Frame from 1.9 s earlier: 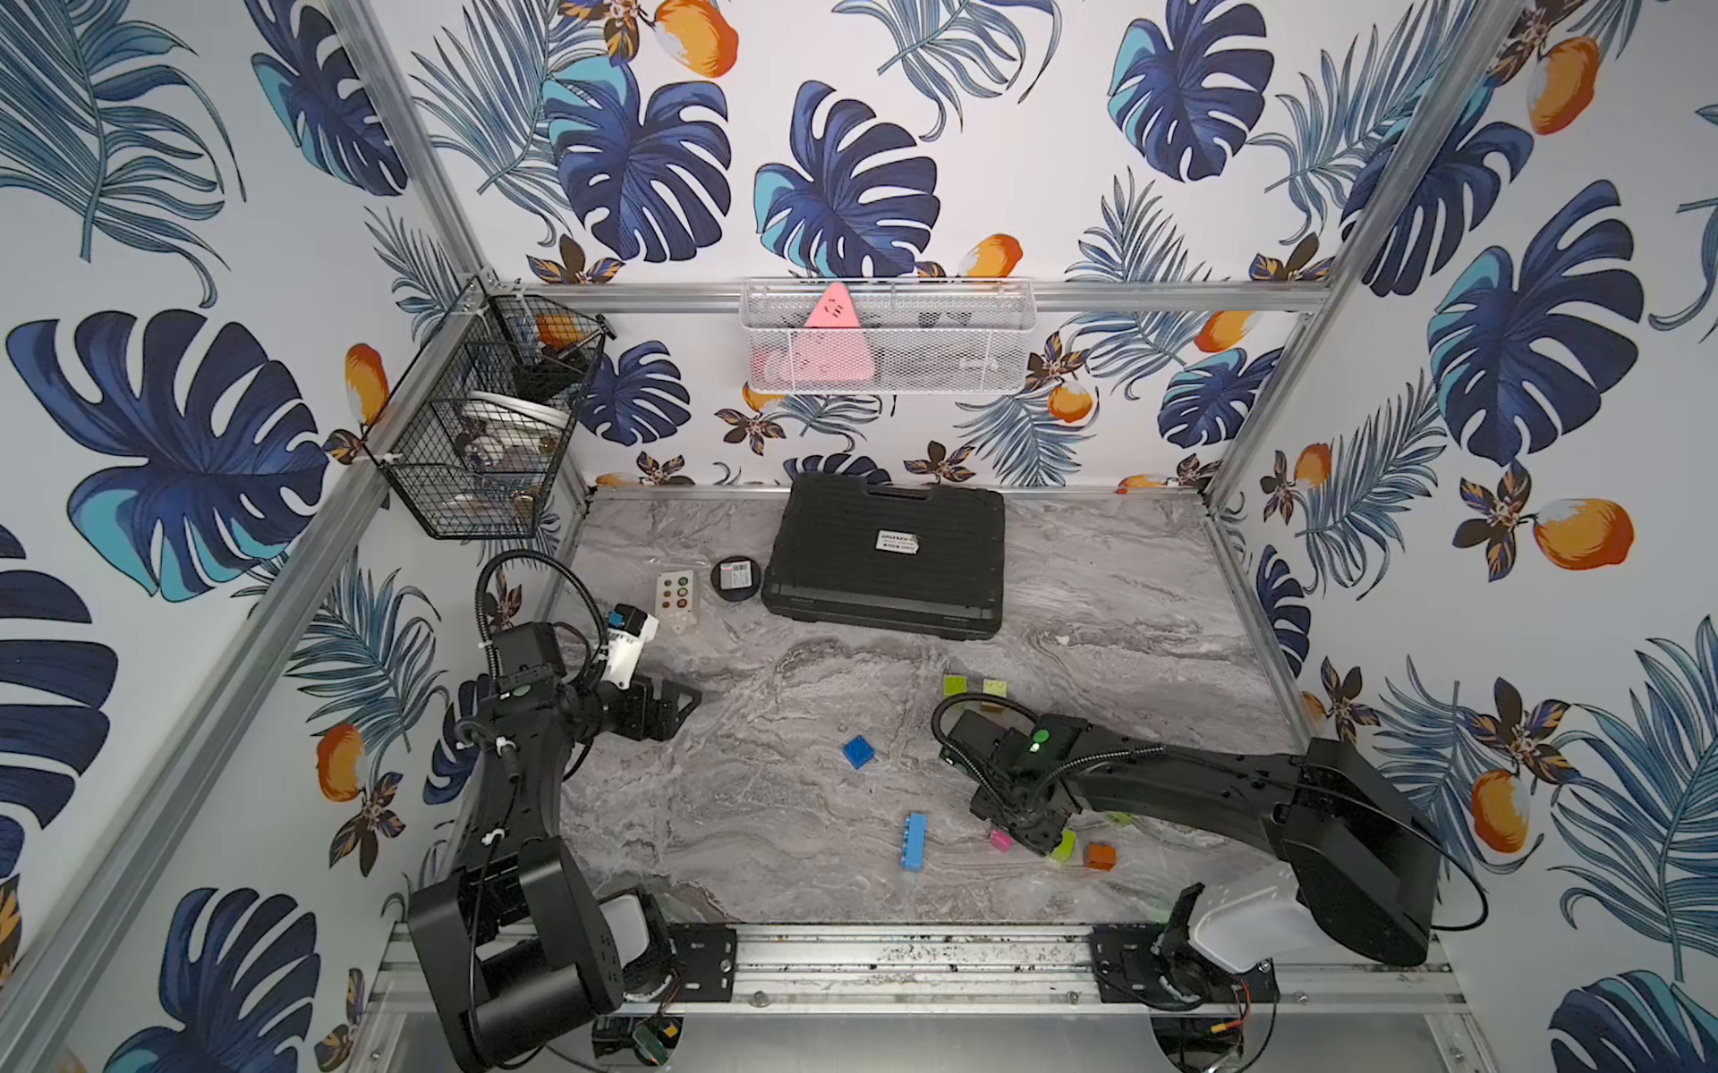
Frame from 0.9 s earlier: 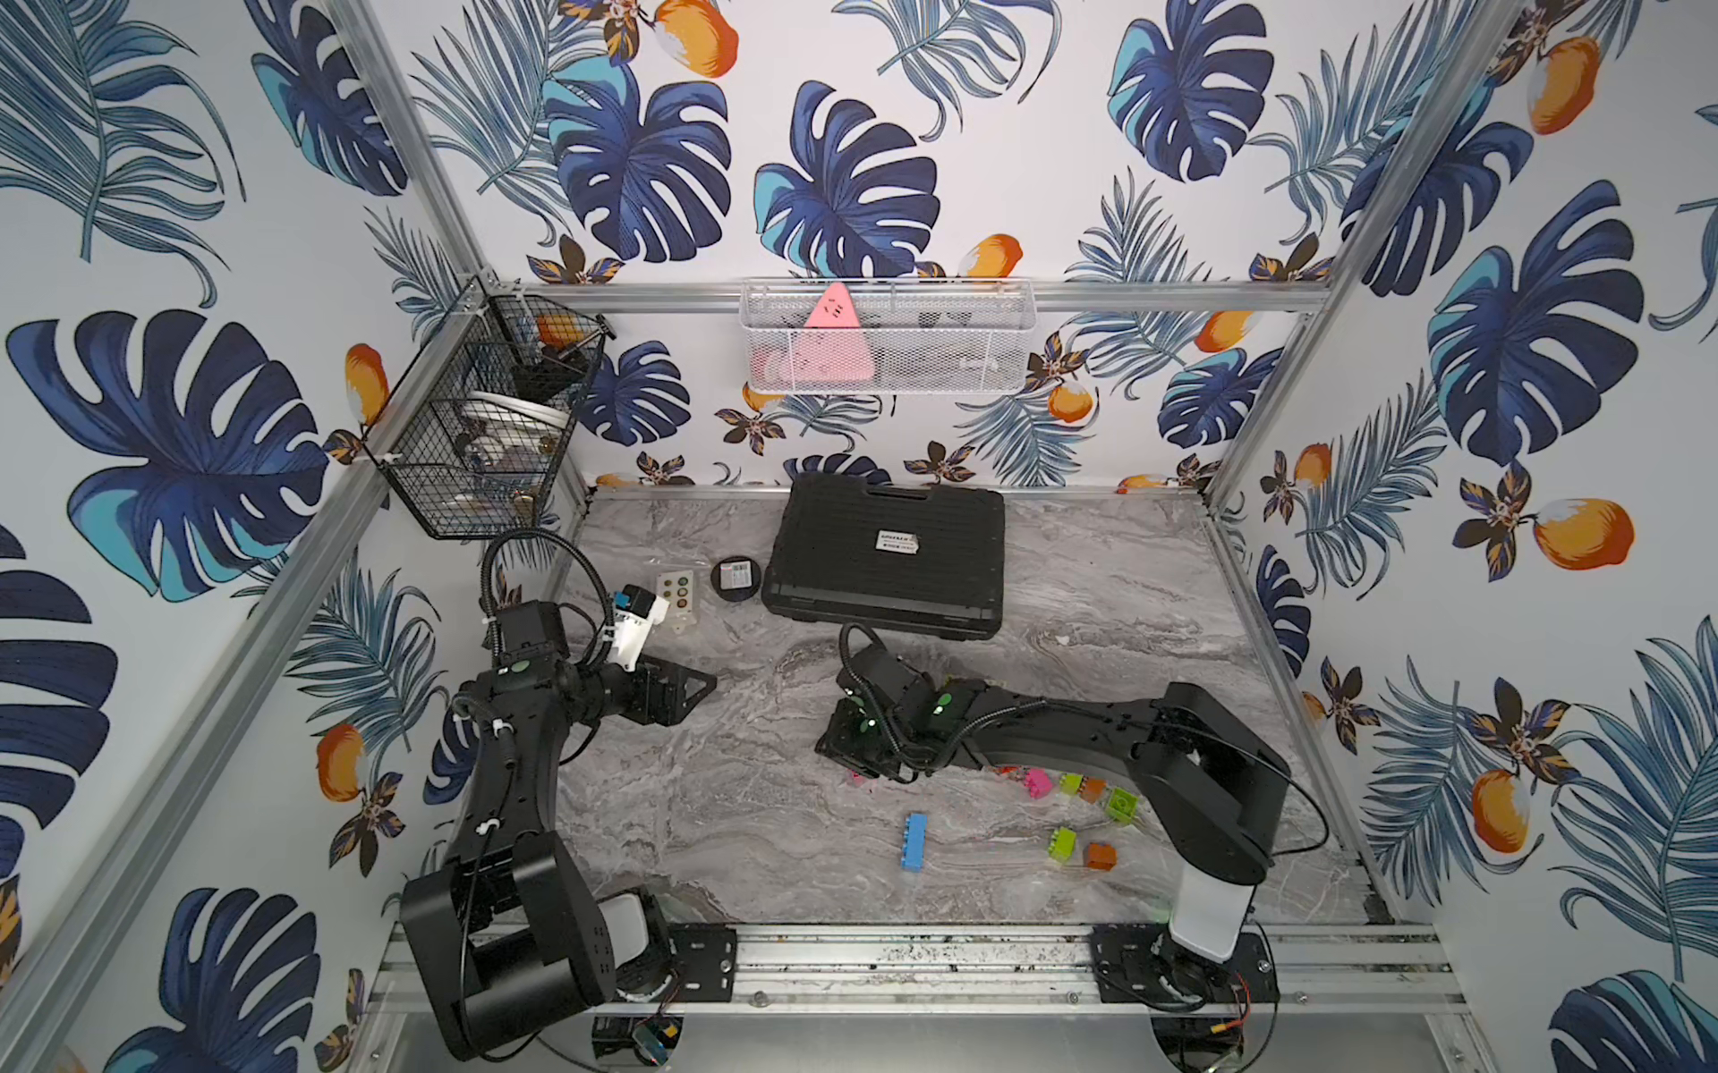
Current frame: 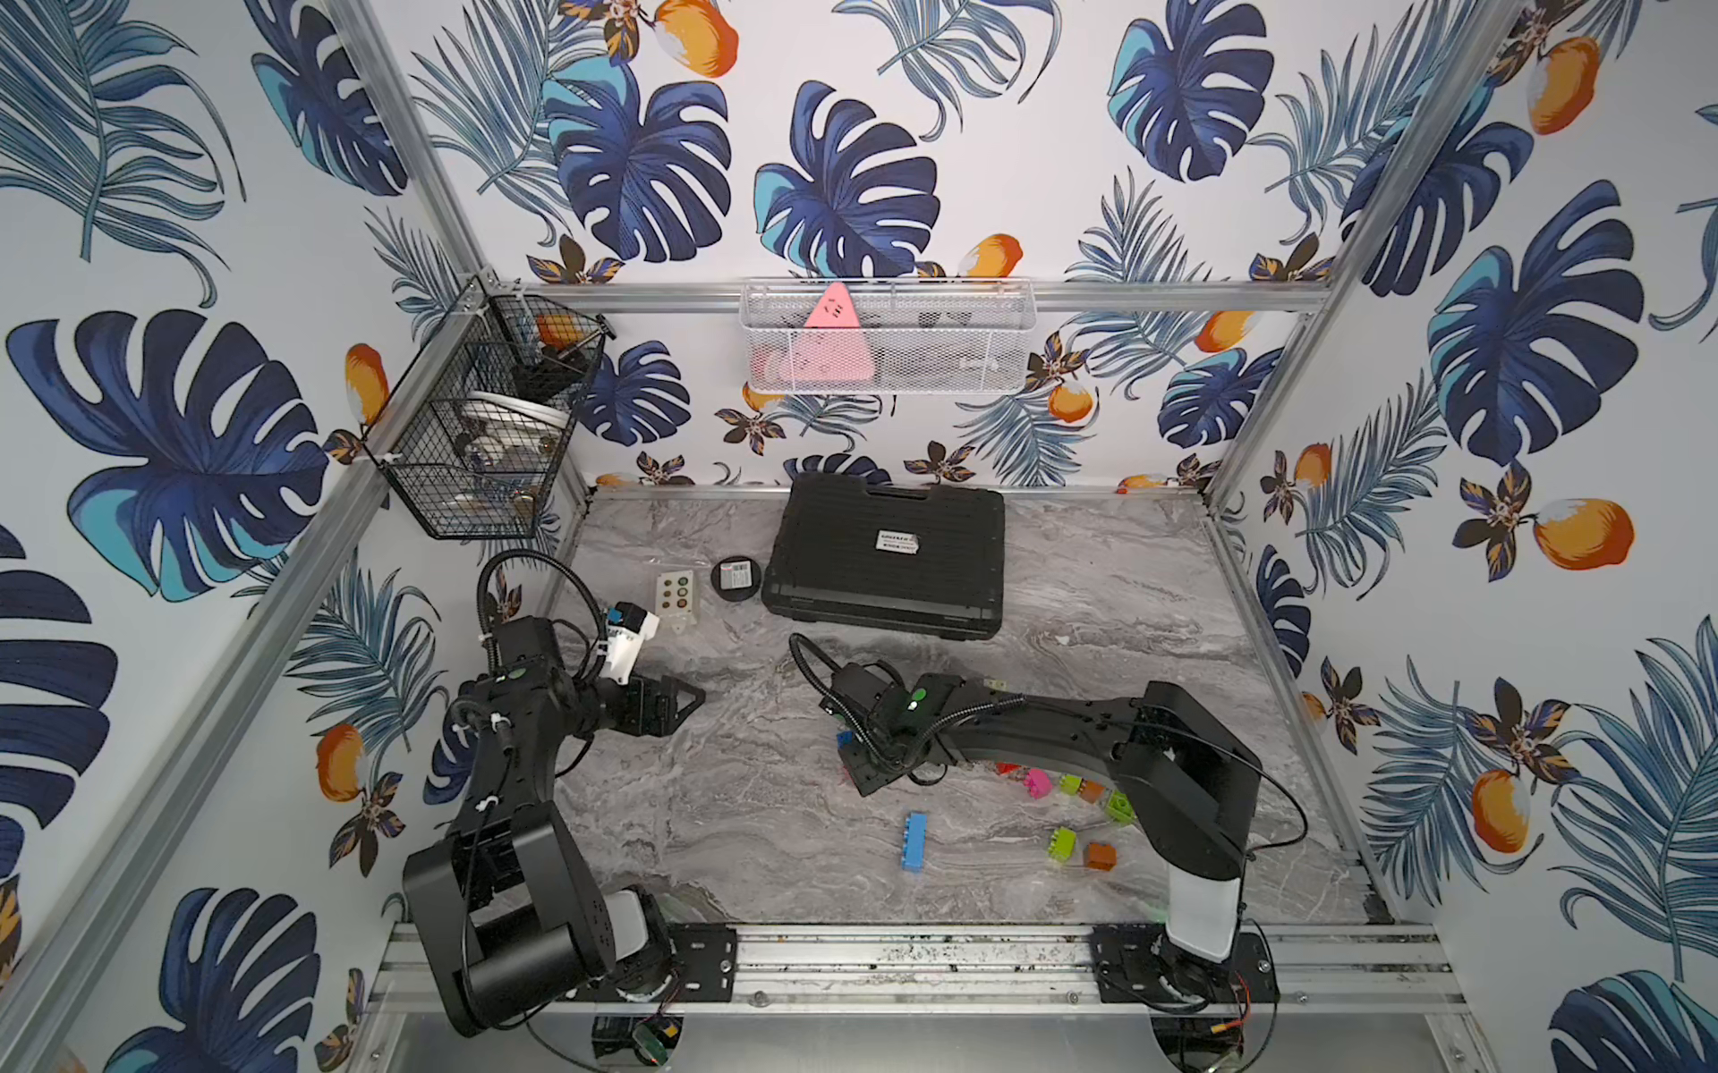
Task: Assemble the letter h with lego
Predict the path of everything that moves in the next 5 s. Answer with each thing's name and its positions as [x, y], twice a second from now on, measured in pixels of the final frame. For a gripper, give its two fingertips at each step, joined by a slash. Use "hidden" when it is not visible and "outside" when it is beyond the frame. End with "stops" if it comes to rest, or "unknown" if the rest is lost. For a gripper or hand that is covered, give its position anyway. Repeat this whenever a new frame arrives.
small blue square brick: [851, 743] hidden hidden [848, 740] hidden hidden hidden hidden hidden hidden [902, 697]
right gripper: [848, 770]/[870, 791] [843, 775]/[864, 797] [838, 754]/[861, 770] [834, 738]/[858, 749] [830, 739]/[853, 750] [826, 740]/[848, 751] [820, 742]/[842, 751] [815, 743]/[836, 752] [857, 717]/[883, 723] [885, 694]/[918, 697] [889, 706]/[925, 709]

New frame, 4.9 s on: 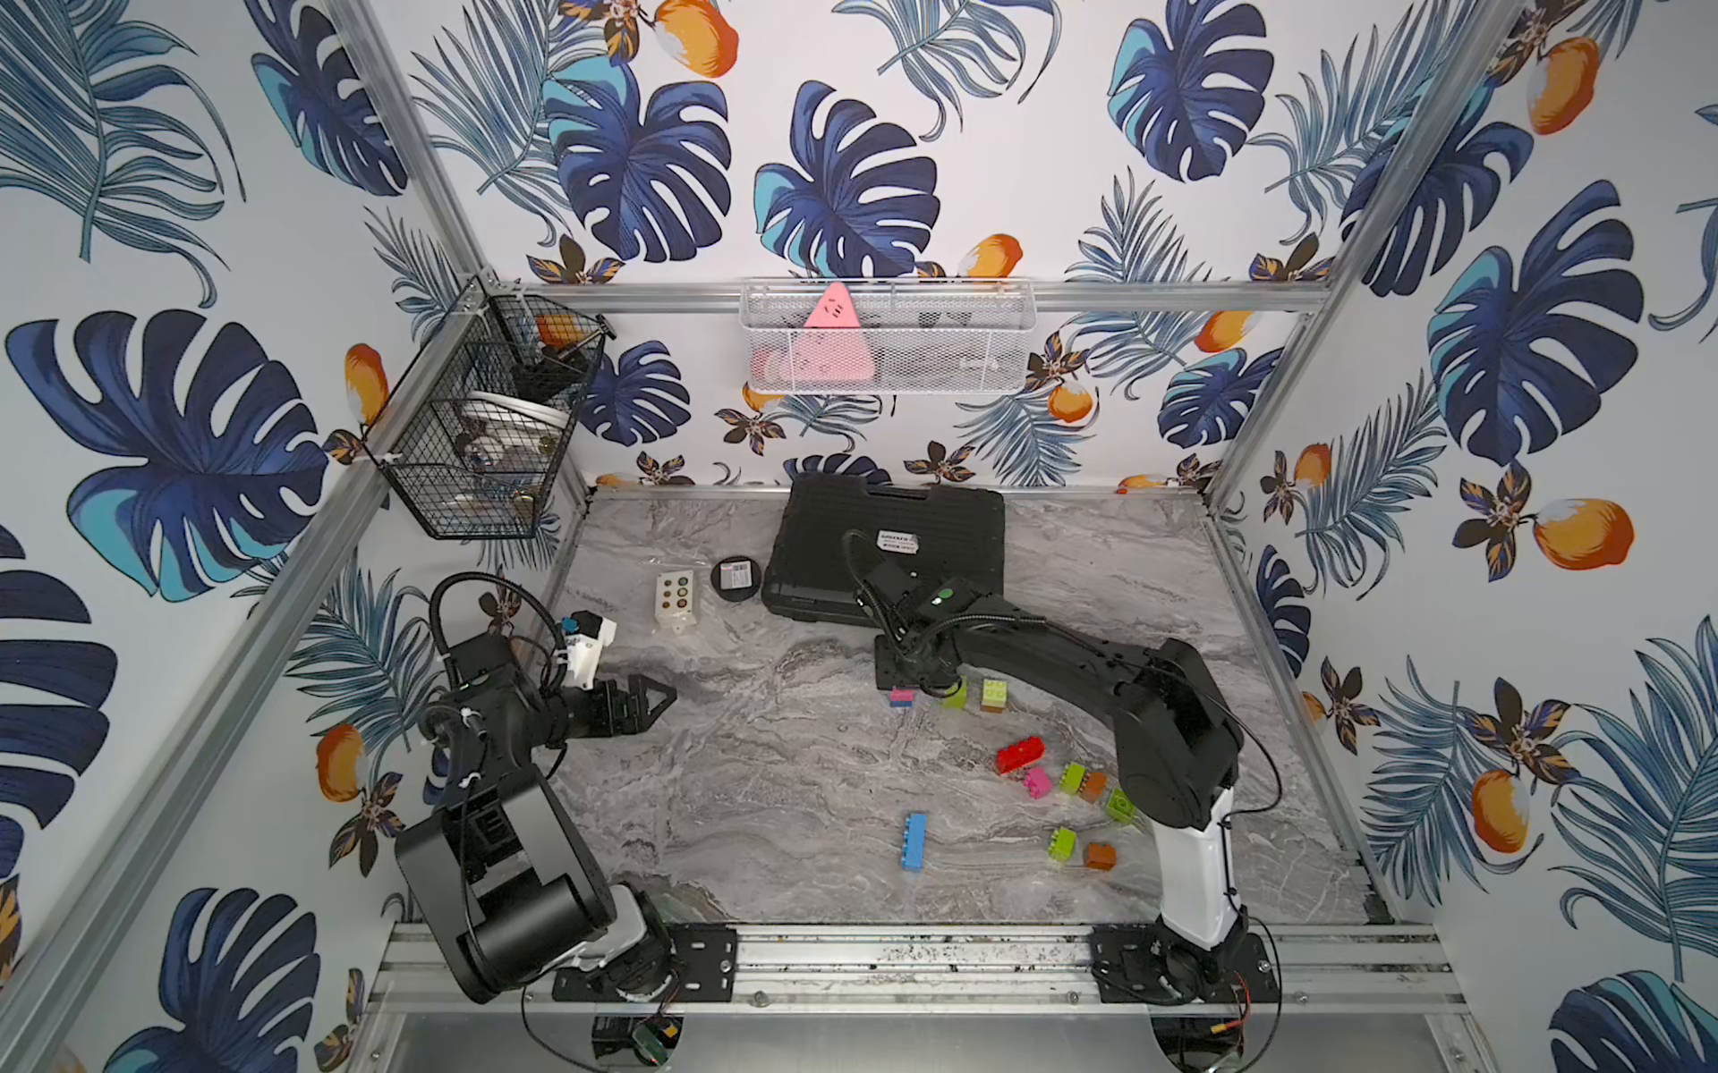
long light blue brick: [915, 840] [915, 840] [915, 840] [878, 810] [851, 789] [849, 774] [847, 760] [843, 747] [830, 740] stops
left gripper: [679, 692]/[671, 705] [676, 689]/[668, 703] [676, 689]/[668, 703] [676, 689]/[668, 703] [676, 689]/[668, 703] [710, 681]/[710, 715] [743, 672]/[751, 728] [778, 672]/[790, 741] [817, 703]/[822, 758] [831, 733]/[836, 759] [838, 739]/[848, 761]
right gripper: [883, 687]/[921, 689] [910, 783]/[942, 789] [894, 848]/[929, 850] [862, 813]/[894, 815] [838, 781]/[864, 789] [837, 763]/[861, 772] [836, 746]/[859, 756] [832, 731]/[854, 742] [821, 724]/[840, 735] [823, 717]/[841, 733] [865, 710]/[884, 734]

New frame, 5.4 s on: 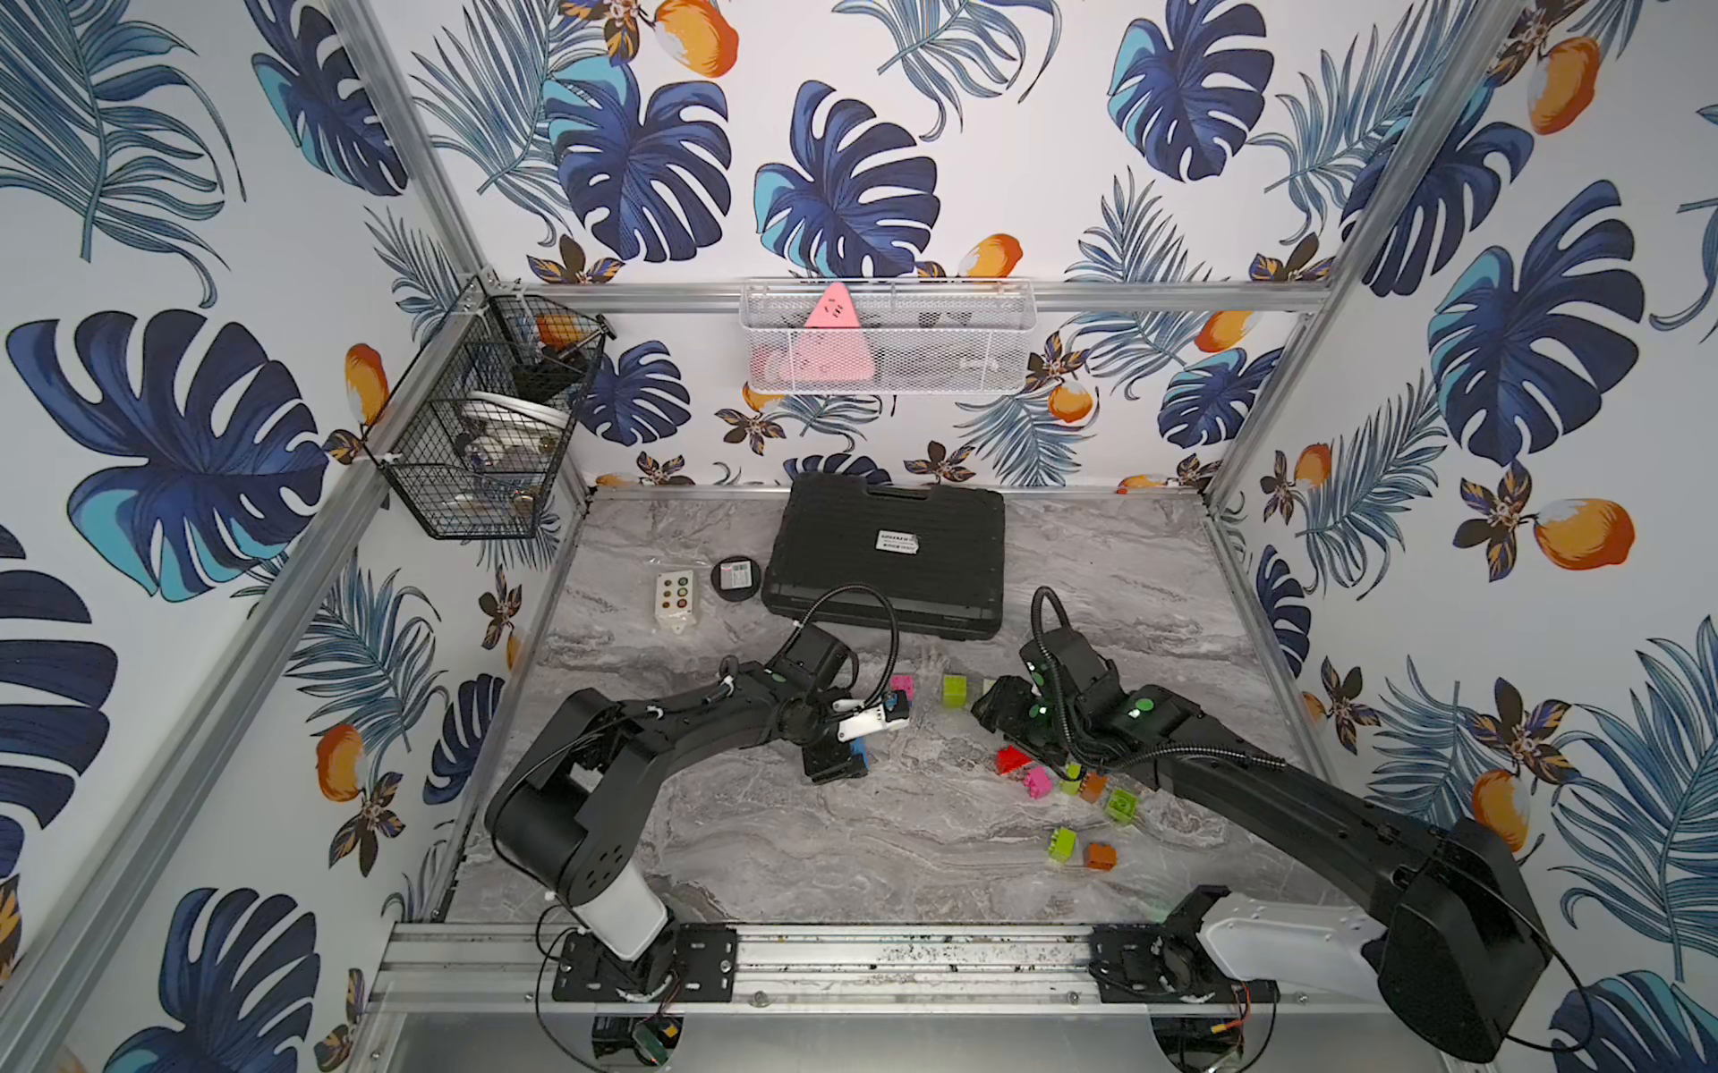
long light blue brick: [856, 743] [856, 743] [856, 743] [856, 743] [856, 743] [856, 743] [856, 743] [856, 745] [865, 736] [893, 708] [914, 685]
green square brick: [956, 689] [956, 689] [955, 690] [953, 695] hidden [854, 727] [854, 731] [854, 734] hidden hidden [914, 673]
left gripper: [851, 754]/[867, 770] [834, 744]/[856, 743] [787, 727]/[805, 716] [734, 712]/[746, 699] [720, 701]/[727, 687] [697, 699]/[704, 684] stops
right gripper: [977, 705]/[996, 730] [966, 696]/[990, 712] [941, 687]/[974, 695] [931, 689]/[963, 694] [885, 685]/[915, 688] [847, 716]/[878, 714] [838, 733]/[870, 728] [835, 737]/[870, 734] [845, 728]/[880, 725] [874, 696]/[909, 695] [896, 669]/[930, 669]

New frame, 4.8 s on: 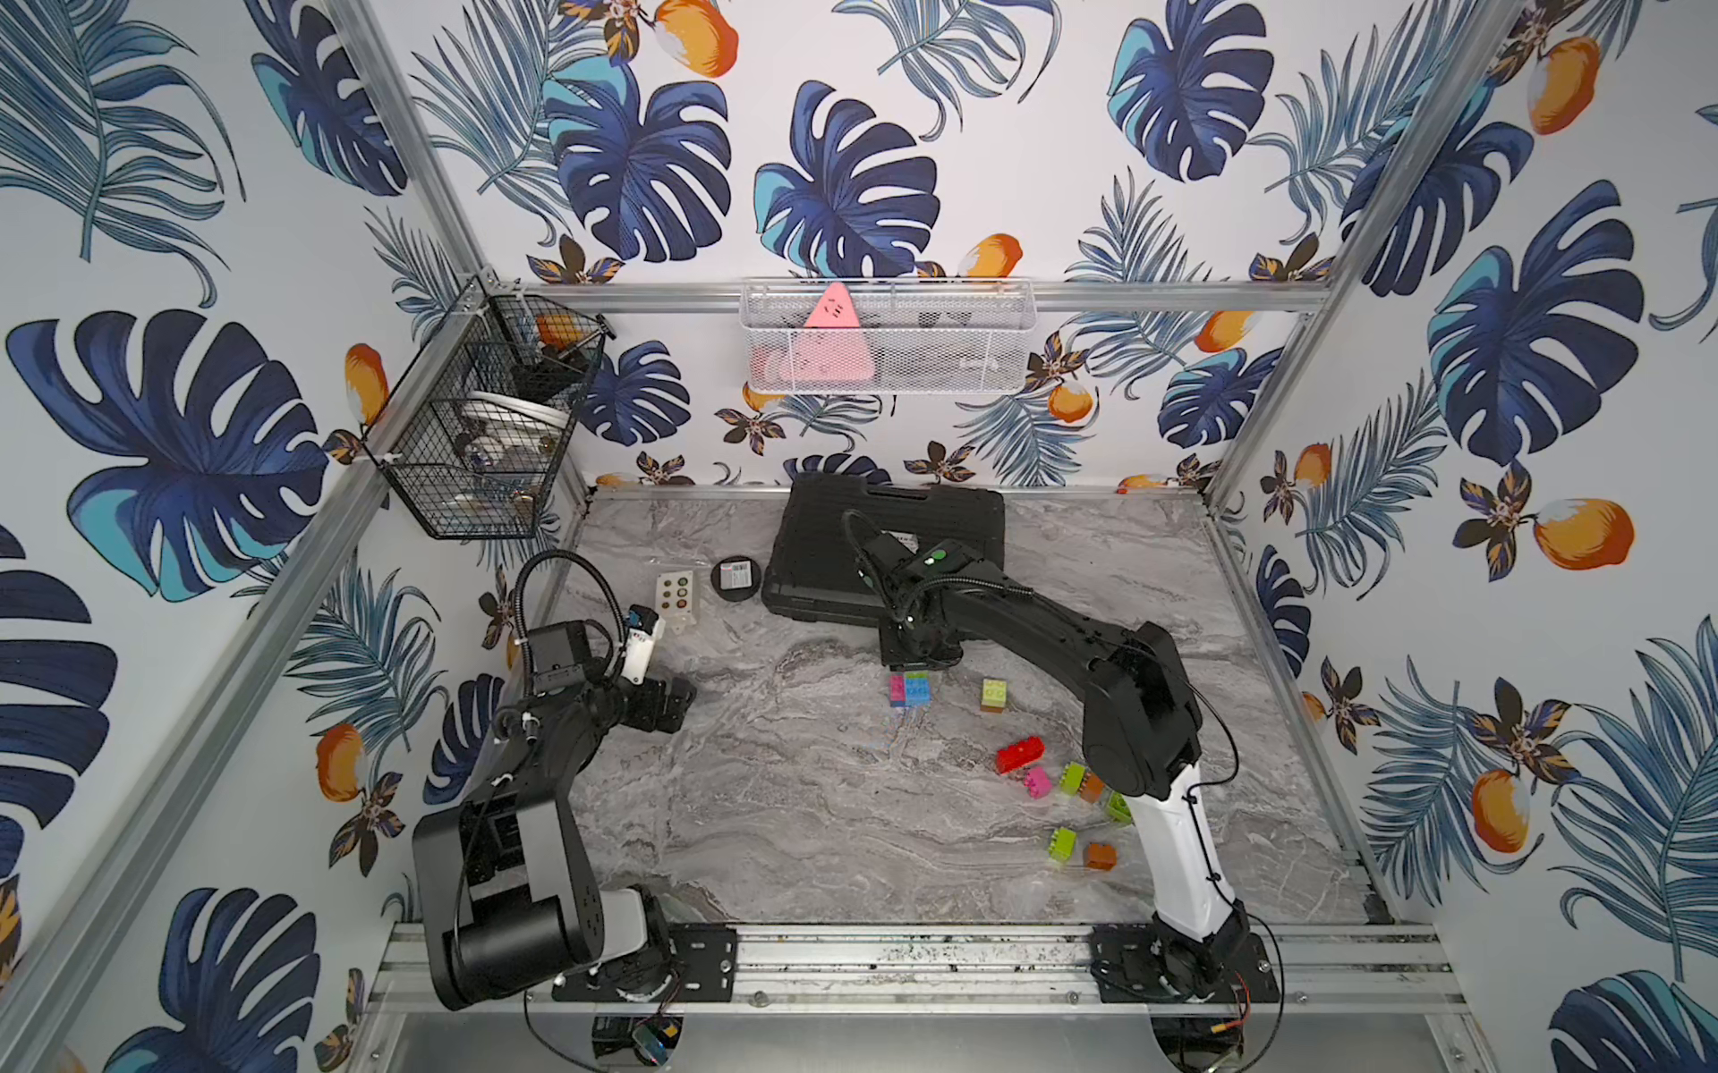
long light blue brick: [918, 684] [907, 687] [907, 689] [906, 689] [905, 693] [906, 695] [938, 671] [981, 651] [1010, 644] [1002, 655] [996, 663]
green square brick: [918, 673] [907, 673] [907, 676] [906, 676] [905, 679] [906, 681] [938, 657] [981, 639] [1010, 634] [1002, 644] [996, 652]
right gripper: [899, 668]/[934, 668] [891, 671]/[923, 671] [891, 673]/[923, 673] [889, 673]/[922, 673] [889, 680]/[921, 680] [890, 684]/[922, 684] [921, 658]/[954, 658] [967, 639]/[999, 641] [996, 634]/[1029, 636] [989, 643]/[1021, 646] [983, 649]/[1015, 652]

